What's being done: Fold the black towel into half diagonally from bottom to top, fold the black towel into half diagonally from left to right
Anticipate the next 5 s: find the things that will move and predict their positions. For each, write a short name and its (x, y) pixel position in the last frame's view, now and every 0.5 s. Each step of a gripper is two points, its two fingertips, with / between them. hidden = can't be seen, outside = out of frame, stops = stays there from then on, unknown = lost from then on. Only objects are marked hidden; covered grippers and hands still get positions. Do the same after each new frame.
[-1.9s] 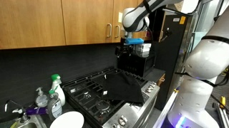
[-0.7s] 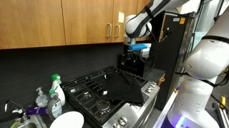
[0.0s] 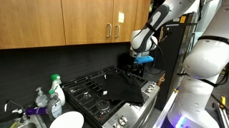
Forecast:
gripper: (138, 75)/(130, 77) (138, 79)/(130, 82) (139, 83)/(131, 87) (142, 86)/(134, 90) (144, 89)/(136, 92) (145, 90)/(137, 94) (145, 93)/(137, 97) (145, 94)/(137, 98) (145, 95)/(138, 100) (144, 98)/(139, 101) (142, 99)/(141, 100)

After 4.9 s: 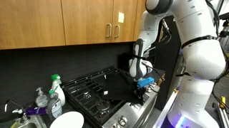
black towel: (122, 88) (122, 88) (121, 88) (120, 87) (119, 86) (118, 86) (117, 85) (117, 85) (116, 84) stops
gripper: (142, 99)/(141, 100) (142, 99)/(142, 99) (140, 96)/(140, 96) (137, 89)/(137, 89) (132, 83)/(132, 84) (127, 79)/(127, 79) (122, 74)/(122, 74) (117, 74)/(117, 74) (111, 73)/(111, 73) (110, 74)/(110, 74) (109, 74)/(108, 74)

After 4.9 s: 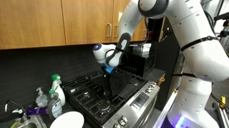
gripper: (109, 74)/(109, 74) (109, 76)/(108, 76) (107, 75)/(107, 75) (108, 72)/(108, 72) (108, 72)/(108, 73) (108, 71)/(106, 75) (107, 68)/(105, 75) (110, 67)/(107, 74) (112, 69)/(109, 76) (112, 71)/(109, 78) (111, 72)/(107, 79)

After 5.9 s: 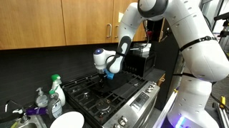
black towel: (112, 82) (112, 82) (112, 82) (112, 82) (112, 82) (112, 82) (113, 81) (115, 81) (116, 80) (117, 79) (118, 78)
gripper: (107, 79)/(103, 86) (103, 82)/(101, 90) (103, 82)/(101, 91) (103, 84)/(100, 93) (101, 87)/(100, 93) (100, 89)/(100, 91) (102, 88)/(102, 88) (107, 81)/(107, 82) (109, 75)/(109, 75) (115, 73)/(115, 73) (120, 72)/(120, 73)

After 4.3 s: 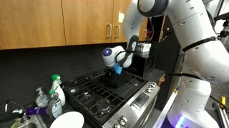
gripper: (113, 73)/(113, 73) (118, 72)/(118, 73) (124, 72)/(124, 72) (127, 70)/(127, 71) (128, 69)/(128, 70) (128, 68)/(127, 71) (126, 69)/(125, 74) (124, 68)/(122, 75) (125, 68)/(123, 75) (129, 69)/(126, 75) (132, 67)/(128, 74)

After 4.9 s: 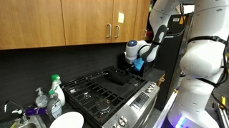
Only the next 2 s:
gripper: (132, 68)/(128, 74) (129, 70)/(126, 77) (129, 68)/(127, 74) (132, 53)/(130, 59) (135, 45)/(131, 50)

